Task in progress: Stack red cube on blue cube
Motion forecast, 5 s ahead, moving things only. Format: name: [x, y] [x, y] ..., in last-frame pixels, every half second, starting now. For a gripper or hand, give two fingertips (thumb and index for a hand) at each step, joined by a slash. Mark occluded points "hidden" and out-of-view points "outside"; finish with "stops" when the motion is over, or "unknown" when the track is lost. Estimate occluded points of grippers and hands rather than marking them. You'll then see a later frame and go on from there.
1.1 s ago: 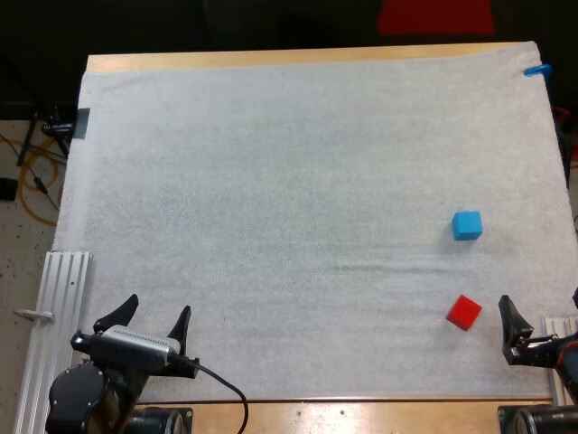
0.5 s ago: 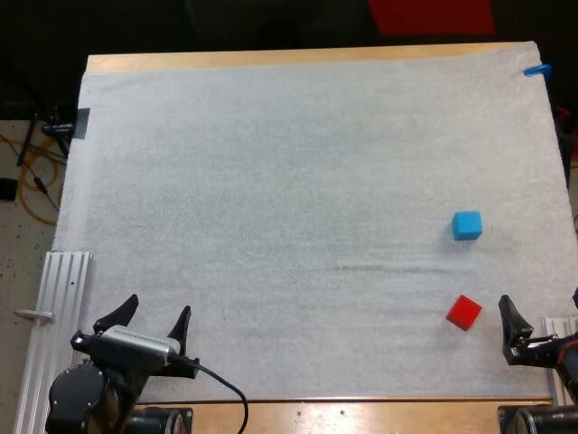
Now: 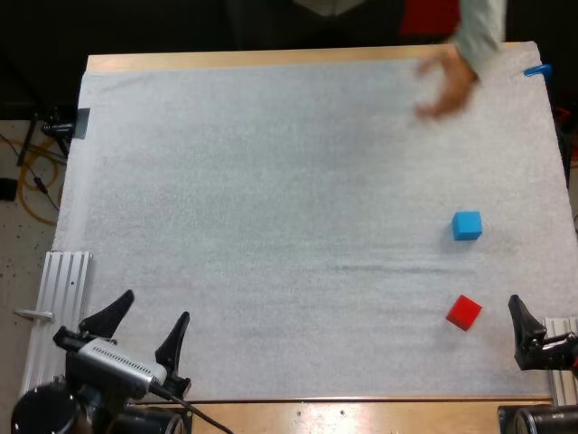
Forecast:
red cube: [463, 313] [463, 313] [463, 313] hidden hidden hidden hidden [469, 217] stops
hand on the right: [417, 71]/[416, 111] [379, 49]/[375, 81] outside outside outside outside outside outside outside outside outside
robot's left gripper: [163, 324]/[146, 294] [218, 341]/[224, 306] [235, 344]/[249, 309] [236, 342]/[249, 308] [236, 342]/[249, 308] [236, 342]/[249, 308] [236, 342]/[249, 308] [236, 342]/[249, 307] [236, 343]/[249, 307] [236, 343]/[249, 307] [184, 257]/[181, 218]
robot's right gripper: [555, 317]/[556, 274] [537, 324]/[526, 277] [524, 316]/[485, 271] [496, 308]/[441, 274] [488, 333]/[437, 301] [471, 313]/[449, 298] [486, 235]/[467, 216] [473, 221]/[457, 202] [474, 219]/[461, 199] [481, 223]/[455, 184] [513, 164]/[496, 115]

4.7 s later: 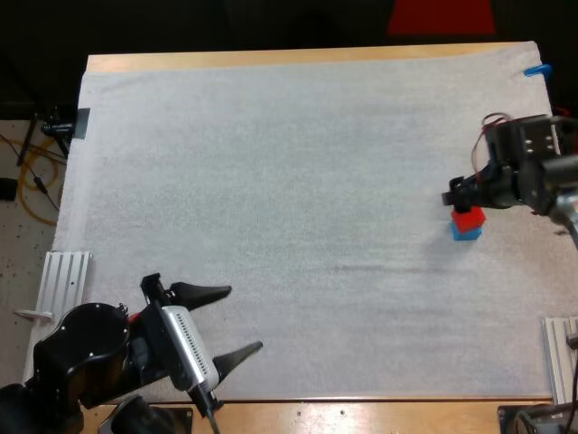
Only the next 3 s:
robot's left gripper: [232, 335]/[244, 300] [145, 220]/[132, 180] [122, 233]/[98, 197] [140, 293]/[113, 267] [170, 339]/[152, 308] [165, 322]/[149, 291] [165, 321]/[149, 290]
robot's right gripper: [492, 208]/[467, 165] [522, 162]/[508, 113] outside outside [565, 343]/[570, 306] [558, 327]/[560, 291] [555, 328]/[556, 291]

